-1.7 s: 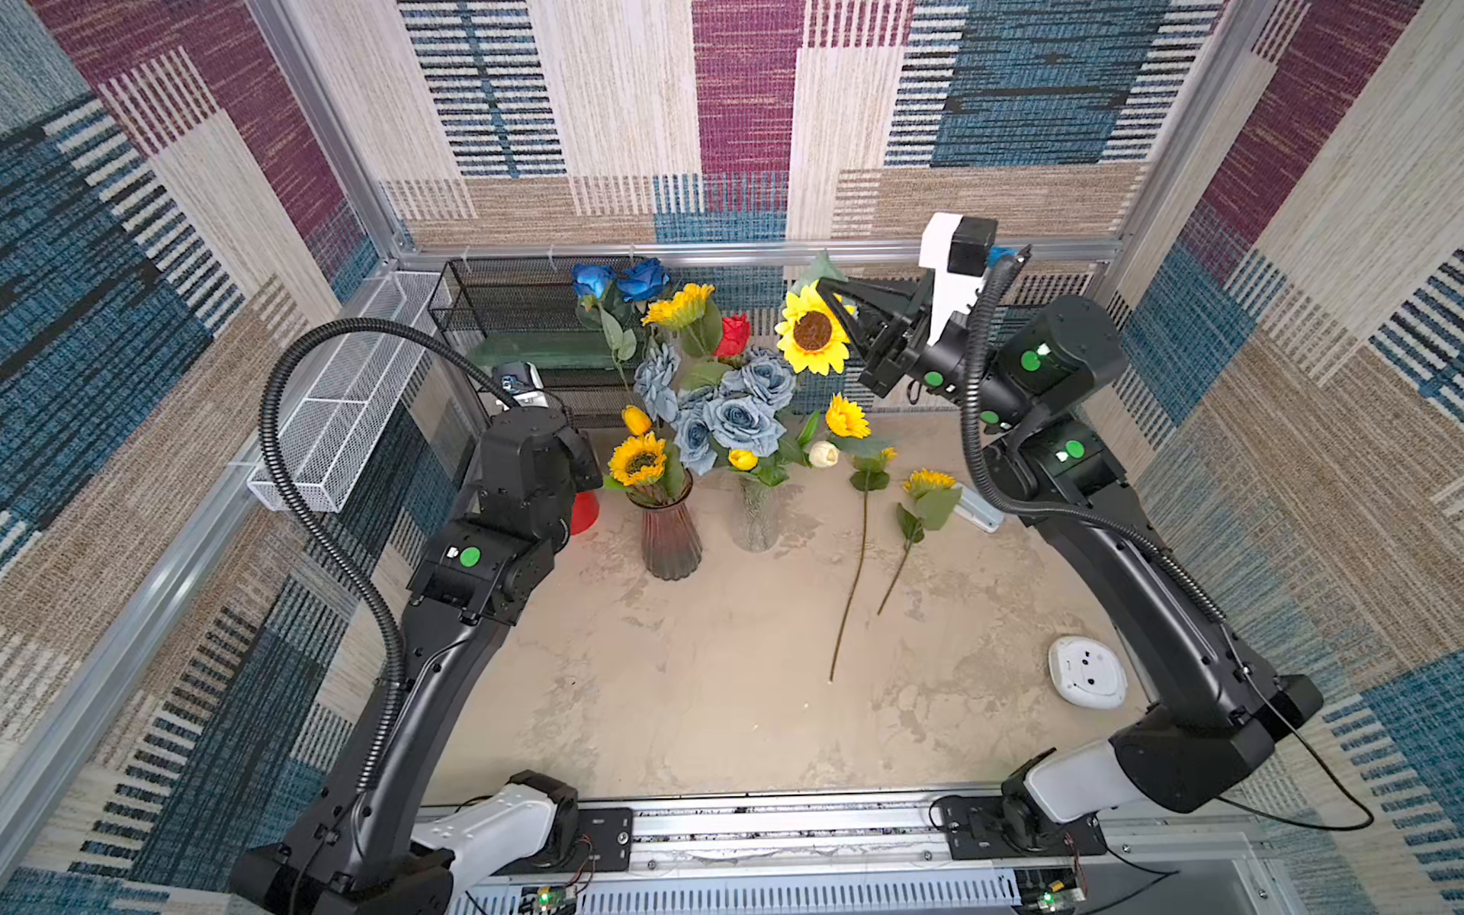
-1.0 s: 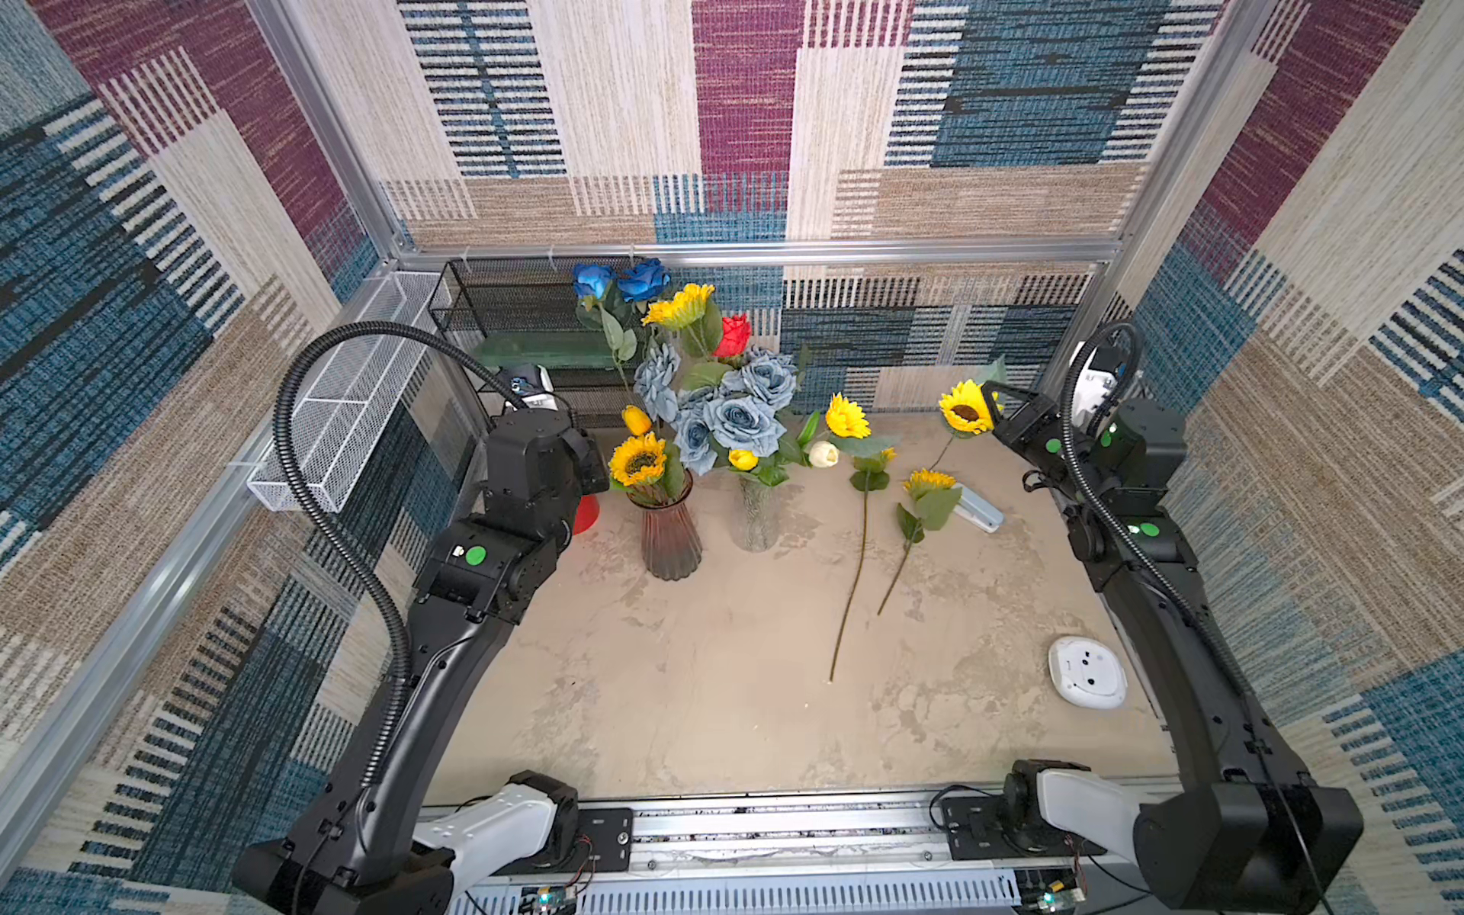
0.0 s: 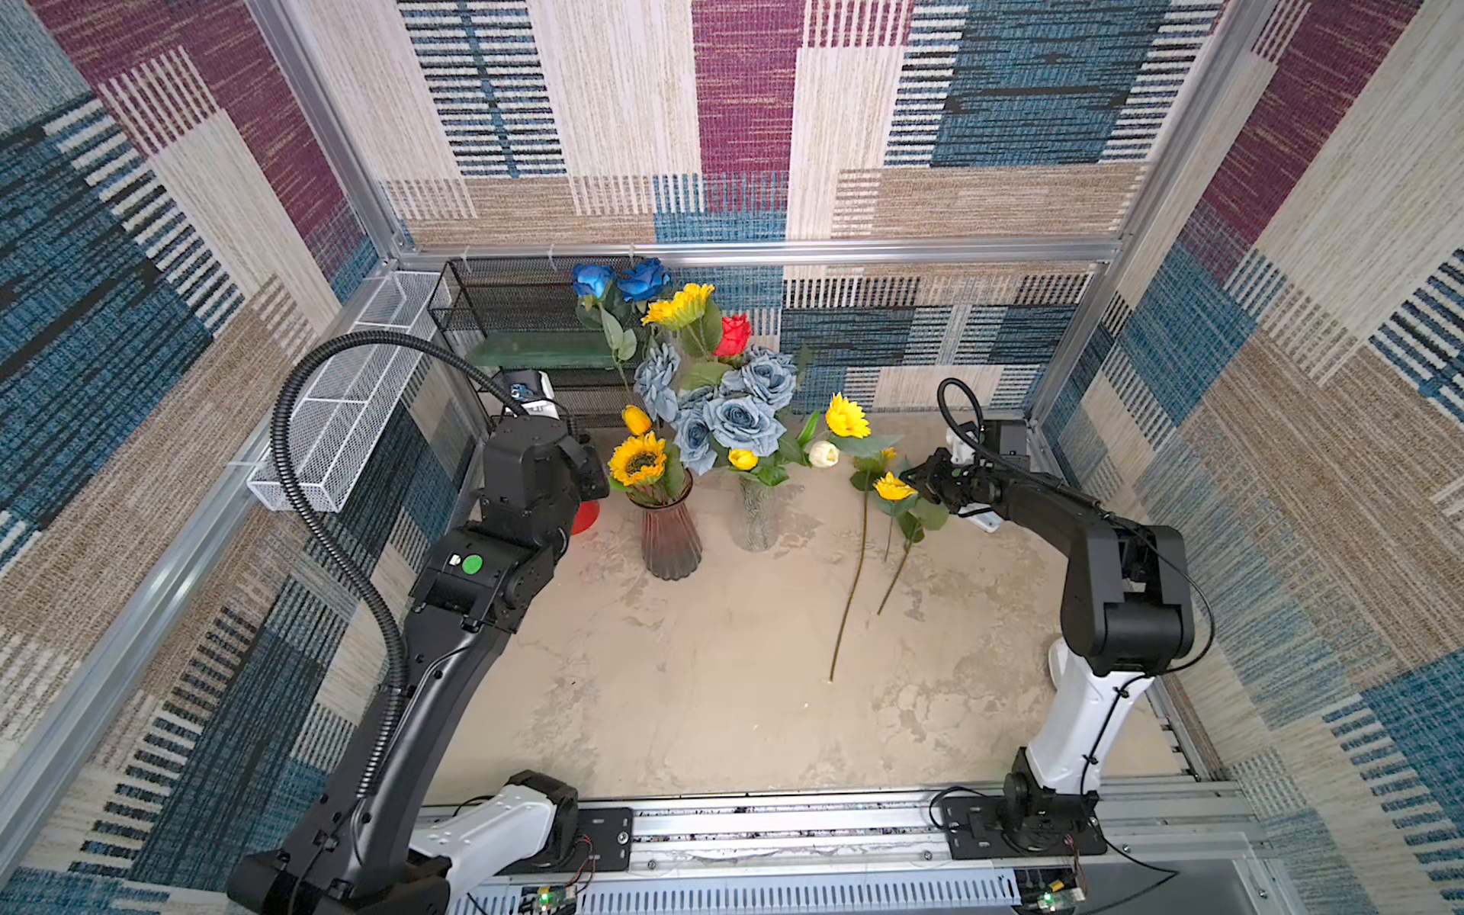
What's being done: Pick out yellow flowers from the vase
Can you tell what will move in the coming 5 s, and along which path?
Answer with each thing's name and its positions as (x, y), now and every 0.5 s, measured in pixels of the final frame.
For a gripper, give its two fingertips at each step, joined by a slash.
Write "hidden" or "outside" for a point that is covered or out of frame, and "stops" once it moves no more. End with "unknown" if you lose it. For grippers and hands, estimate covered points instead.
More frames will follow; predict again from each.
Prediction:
long-stemmed sunflower: (705, 384) (705, 384) (705, 384) (705, 384) (705, 384) (705, 384) (705, 384) (707, 382) (714, 378) (721, 375) (716, 350)
robot's left gripper: (550, 441)/(585, 435) (549, 439)/(585, 433) (546, 435)/(594, 429) (575, 395)/(636, 390) (653, 307)/(698, 306) (661, 312)/(710, 311) (664, 334)/(697, 331) (682, 340)/(709, 337) (701, 328)/(705, 328) (709, 326)/(710, 325) (704, 294)/(706, 294)
robot's right gripper: (901, 475)/(903, 477) (897, 472)/(915, 491) (909, 424)/(941, 447) (888, 415)/(935, 427) (903, 414)/(953, 425) stops

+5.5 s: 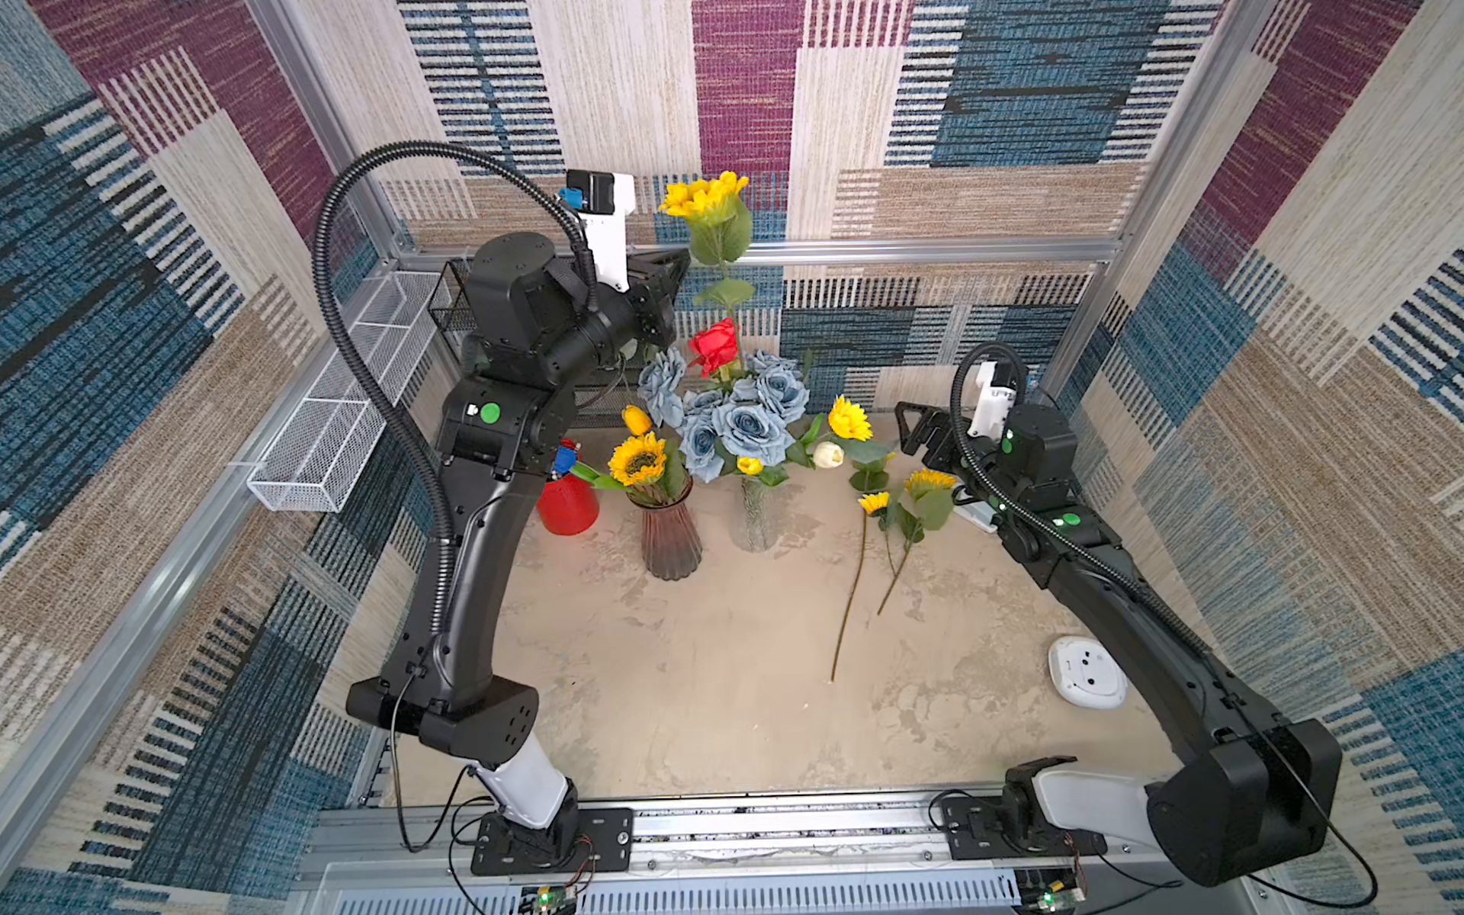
long-stemmed sunflower: (718, 302) (697, 325) (693, 336) (693, 336) (693, 336) (689, 317) (683, 297) (664, 270) (630, 237) (572, 202) (534, 184)
robot's left gripper: (687, 255)/(689, 255) (666, 256)/(668, 256) (659, 283)/(703, 287) (662, 300)/(702, 297) (682, 315)/(699, 312) (697, 309)/(699, 309) (679, 276)/(681, 276) (665, 251)/(667, 251) (627, 201)/(629, 201) (575, 180)/(578, 180) (521, 155)/(525, 156)

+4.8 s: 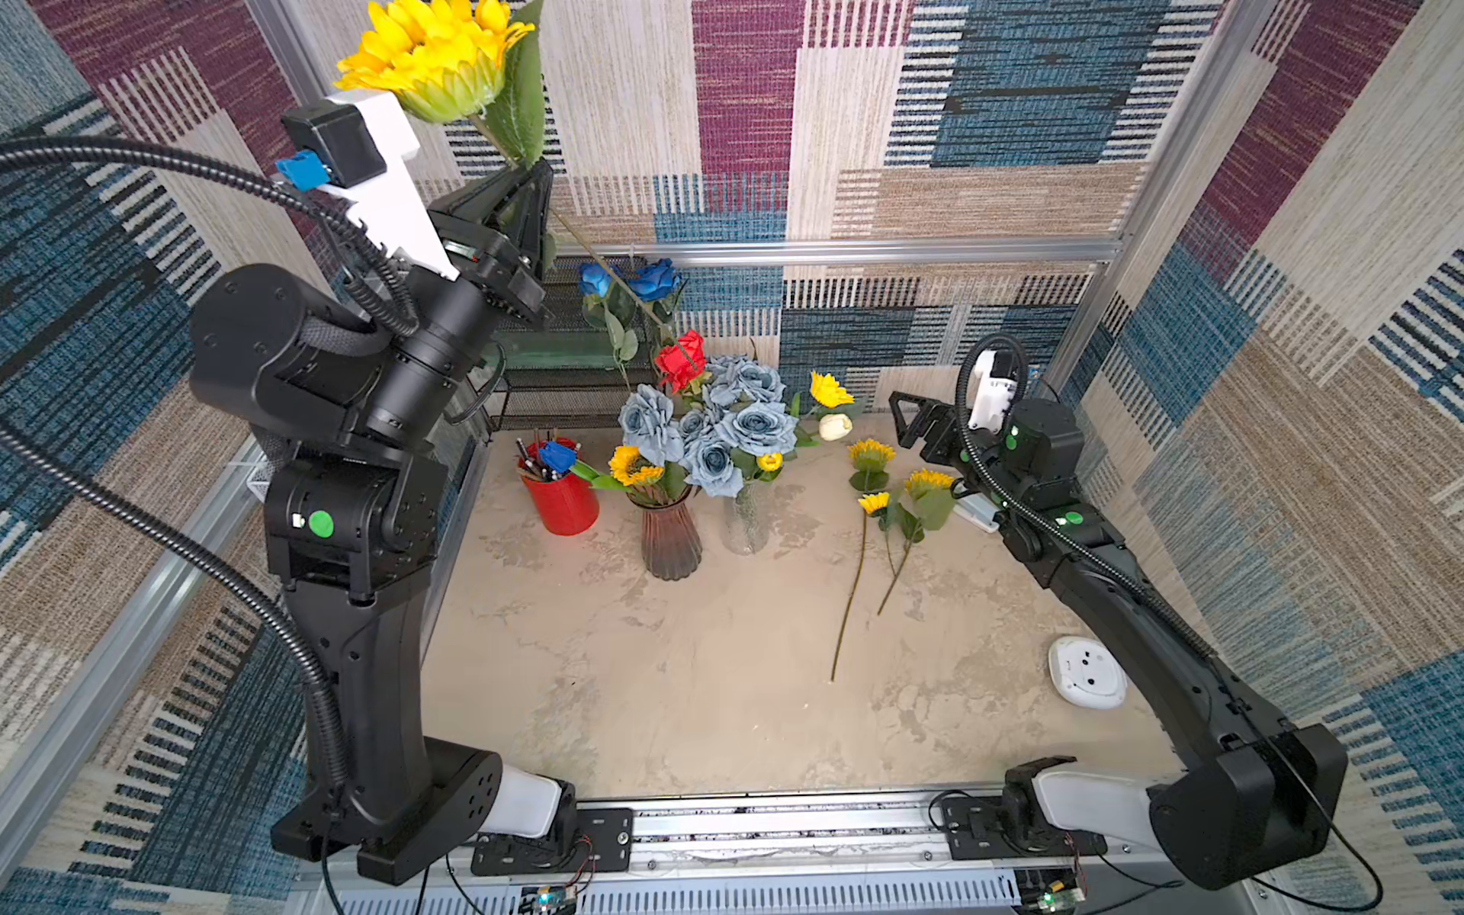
long-stemmed sunflower: (531, 185) (540, 183) (684, 341) (721, 384) (757, 428) (757, 428) (839, 391) (874, 445) (897, 493) (881, 520) (882, 524)
robot's left gripper: (543, 164)/(546, 164) (579, 173)/(581, 175) (698, 294)/(699, 295) (745, 373)/(745, 373) (769, 381)/(769, 382) (768, 381)/(772, 384) (749, 377)/(784, 401) (677, 395)/(731, 415) (609, 417)/(672, 419) (592, 429)/(651, 421) (585, 438)/(645, 428)
robot's right gripper: (893, 396)/(939, 407) (892, 390)/(940, 395) (881, 396)/(925, 364) (770, 463)/(779, 410) (740, 478)/(741, 456) (745, 464)/(745, 461) (809, 417)/(810, 415) (889, 413)/(891, 414) (877, 480)/(879, 482) (872, 502)/(885, 510) (871, 485)/(902, 502)

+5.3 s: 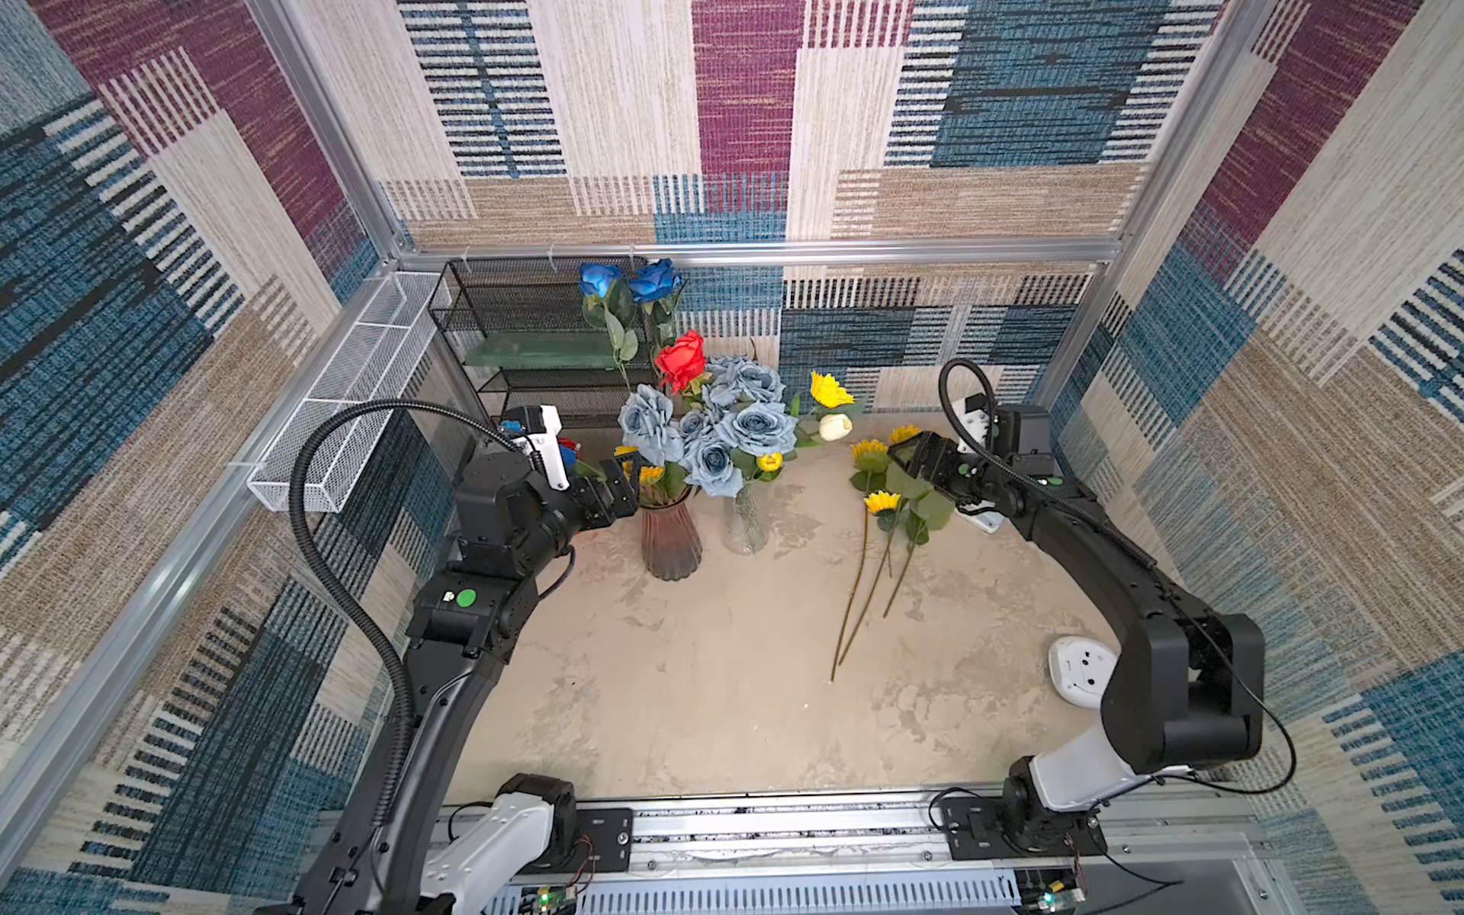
broad-leaved sunflower: (650, 487) (650, 487) (651, 485) (657, 480) (669, 474) (674, 473) stops
robot's left gripper: (579, 469)/(639, 457) (626, 530)/(675, 522) (626, 510)/(668, 497) (631, 490)/(664, 479) (649, 472)/(655, 470) (643, 458)/(645, 458) (617, 458)/(649, 449) (617, 466)/(650, 458) (641, 478)/(673, 483) (664, 454)/(692, 465) (679, 461)/(688, 466)
robot's right gripper: (888, 450)/(921, 470) (894, 421)/(925, 438) (893, 420)/(923, 437) (890, 424)/(921, 441) stops

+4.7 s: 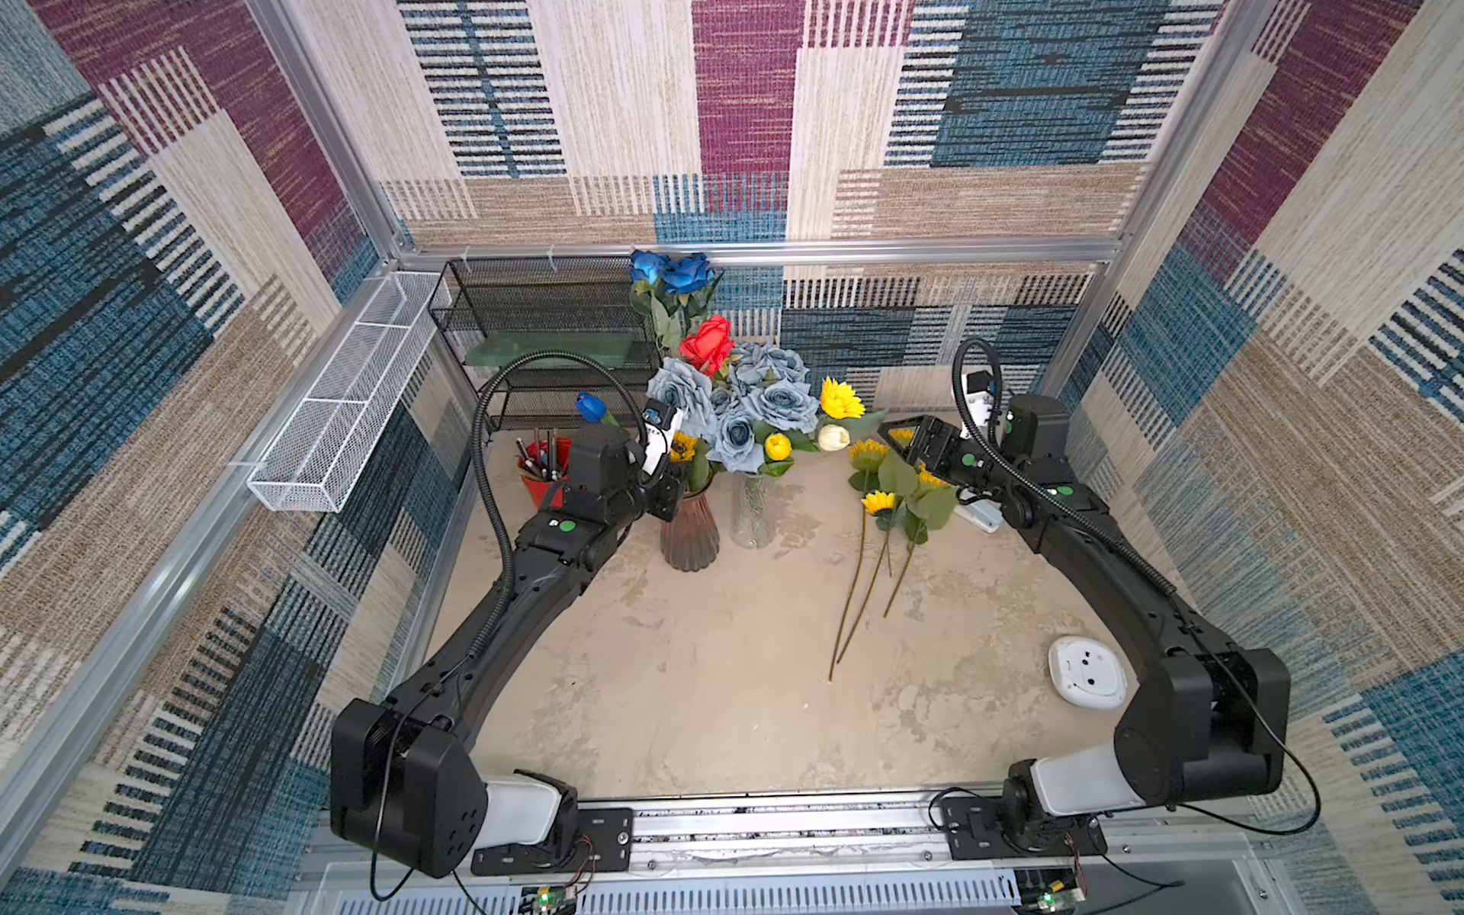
broad-leaved sunflower: (682, 474) (684, 474) (679, 475) (670, 469) (656, 449) (646, 420) (672, 431) (696, 442) (707, 443) (719, 433) (815, 405)
robot's left gripper: (672, 458)/(691, 466) (683, 463)/(684, 463) (673, 456)/(675, 457) (660, 449)/(661, 449) (643, 428)/(645, 428) (632, 386)/(634, 386) (652, 372)/(654, 373) (679, 379)/(681, 381) (687, 378)/(689, 379) (690, 379)/(692, 381) (642, 364)/(702, 401)
robot's right gripper: (881, 428)/(911, 443) (883, 428)/(912, 445) (883, 430)/(912, 447) (882, 430)/(911, 447) (879, 430)/(908, 446) (865, 425)/(897, 427) (823, 432)/(838, 394) (737, 503)/(727, 464) (707, 497)/(698, 470) (700, 486)/(699, 483) (783, 432)/(783, 430)

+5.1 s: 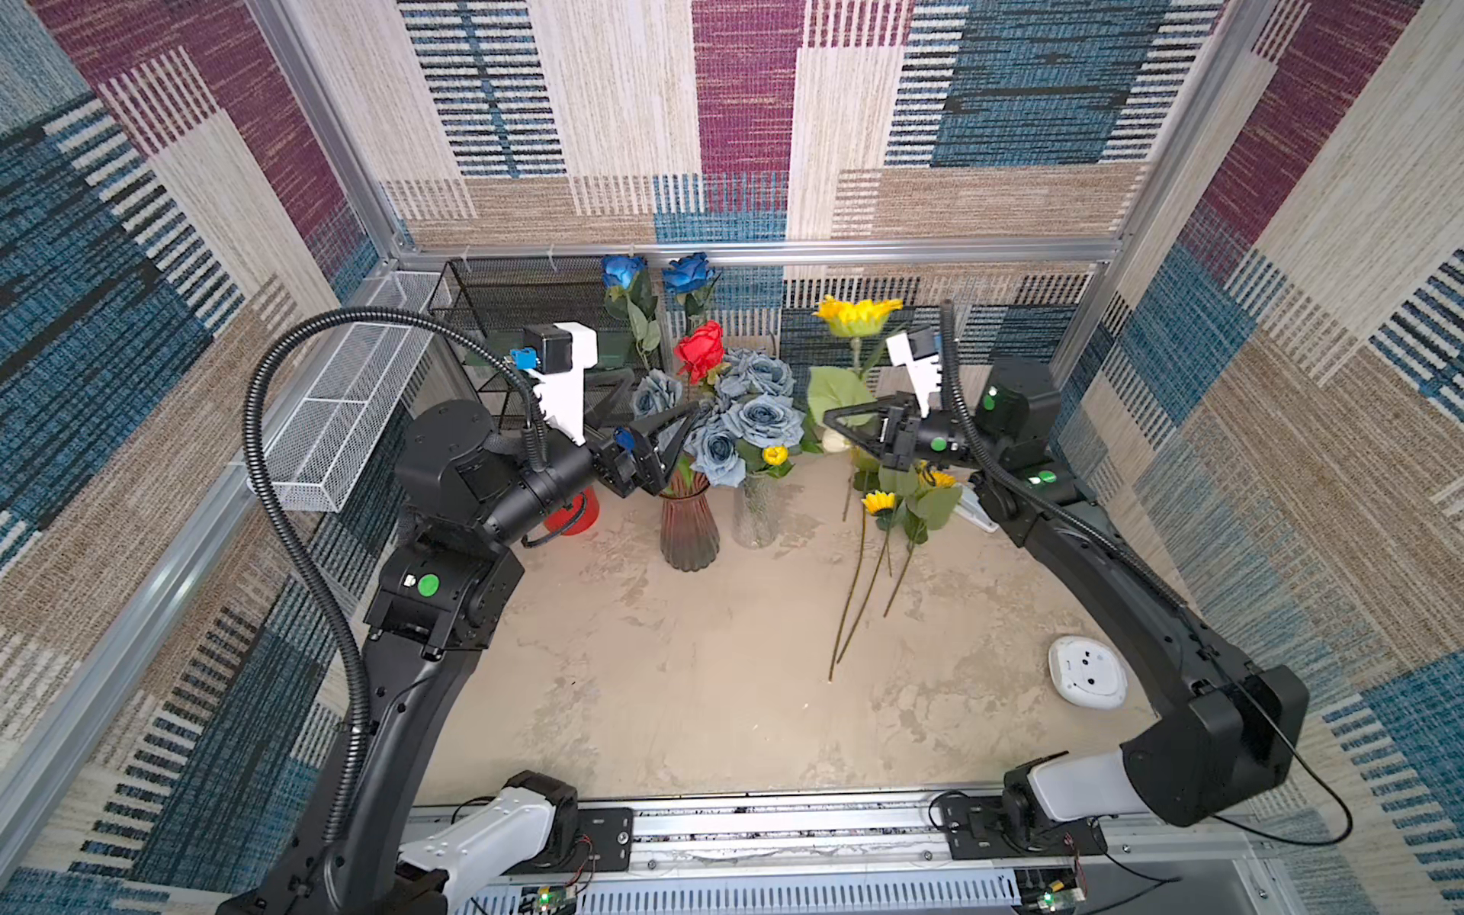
broad-leaved sunflower: (851, 396) (912, 449) (893, 491) (866, 520) (846, 528) stops
robot's left gripper: (634, 375)/(696, 407) (610, 393)/(677, 412) (607, 393)/(675, 410) (606, 389)/(674, 407) (571, 398)/(643, 401) (637, 412)/(700, 425) (756, 478)/(807, 521) (762, 446)/(817, 488) (775, 436)/(807, 459) (781, 446)/(784, 448) (769, 462)/(787, 475)
robot's right gripper: (825, 417)/(826, 415) (905, 445)/(907, 447) (878, 503)/(884, 508) (878, 511)/(889, 518) (895, 468)/(909, 478) (914, 437)/(929, 446) stops

